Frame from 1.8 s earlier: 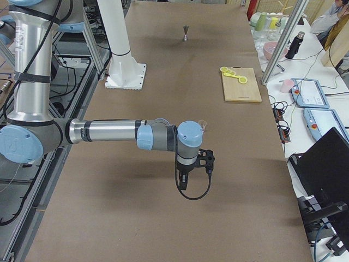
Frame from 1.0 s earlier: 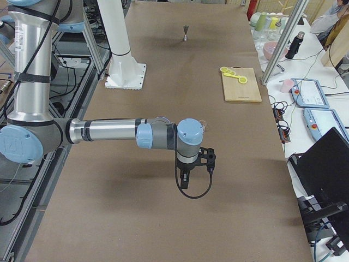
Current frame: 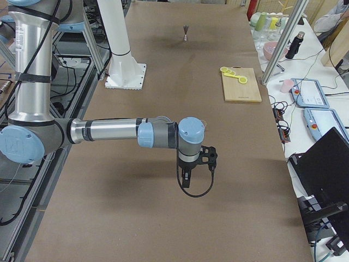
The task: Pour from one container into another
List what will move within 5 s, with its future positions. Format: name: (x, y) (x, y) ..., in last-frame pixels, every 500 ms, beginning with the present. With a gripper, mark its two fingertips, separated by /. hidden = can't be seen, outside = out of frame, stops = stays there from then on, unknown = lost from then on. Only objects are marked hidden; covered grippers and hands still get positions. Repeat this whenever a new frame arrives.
robot's left gripper: outside/(198, 0) outside (197, 4)/(201, 6) (193, 10)/(197, 13) (185, 10)/(188, 13) (179, 12)/(182, 15) (179, 14)/(181, 19) (177, 17)/(178, 23) (173, 20)/(175, 25) (172, 22)/(173, 27) (172, 24)/(174, 29)
robot's right gripper: (187, 165)/(186, 185) (193, 161)/(194, 180) (198, 160)/(201, 179) (197, 164)/(203, 183) (196, 158)/(206, 175) (196, 142)/(205, 158) (193, 134)/(200, 150) (183, 137)/(191, 153) (178, 139)/(188, 153) (181, 143)/(193, 155) (189, 141)/(204, 150)

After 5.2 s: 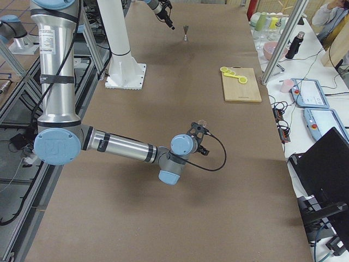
robot's left gripper: (173, 24)/(175, 30) (177, 26)/(178, 31) (179, 27)/(180, 32) (181, 29)/(181, 35) (182, 29)/(183, 35) (183, 31)/(184, 37) (185, 30)/(186, 35) (187, 30)/(188, 36) stops
robot's right gripper: (191, 141)/(205, 150) (189, 136)/(204, 143) (186, 132)/(201, 137) (186, 134)/(201, 137) (192, 134)/(208, 138) (196, 132)/(211, 138) (196, 130)/(210, 136) (197, 128)/(211, 133) (196, 128)/(210, 132) (198, 127)/(211, 132) (199, 125)/(212, 131)

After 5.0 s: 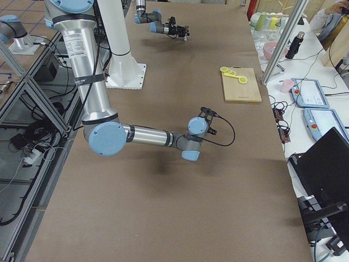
steel jigger: (185, 33) (186, 32) (187, 30) (188, 28) (190, 26) (192, 25) (195, 29) (199, 36) (200, 44) (200, 53) (199, 56)
robot's left gripper: (189, 32)/(190, 35) (189, 33)/(190, 35) (190, 31)/(190, 33) (191, 28)/(192, 30) (193, 25)/(194, 27) (197, 26)/(197, 28) (202, 28)/(202, 30) (205, 37)/(204, 39) (207, 46)/(206, 48) (205, 56)/(203, 58) (202, 66)/(199, 68)

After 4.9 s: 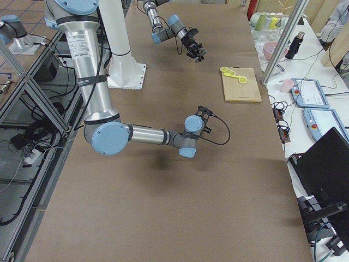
steel jigger: (200, 56) (198, 58) (197, 61) (194, 63) (191, 63) (187, 64) (184, 65) (181, 65) (182, 65) (184, 65) hidden
robot's left gripper: (202, 65)/(200, 67) (201, 67)/(198, 69) (200, 66)/(198, 68) (199, 68)/(197, 69) (195, 69)/(192, 70) (191, 66)/(189, 67) (185, 69)/(183, 70) (184, 70)/(182, 71) (186, 70)/(183, 71) (188, 70)/(186, 71) (189, 69)/(186, 71)
robot's right gripper: (197, 124)/(207, 129) (197, 124)/(206, 129) (198, 124)/(206, 129) (198, 124)/(205, 128) (198, 121)/(205, 125) (198, 119)/(205, 122) (195, 111)/(203, 114) (197, 97)/(205, 98) (195, 86)/(203, 85) (191, 73)/(198, 72) (191, 67)/(198, 66)

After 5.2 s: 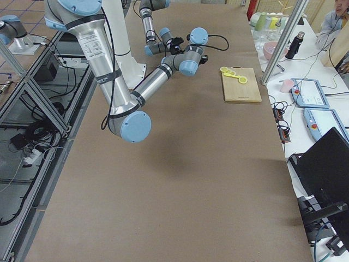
robot's right gripper: (190, 66)/(198, 65) (187, 65)/(195, 64) (183, 64)/(191, 62) stops

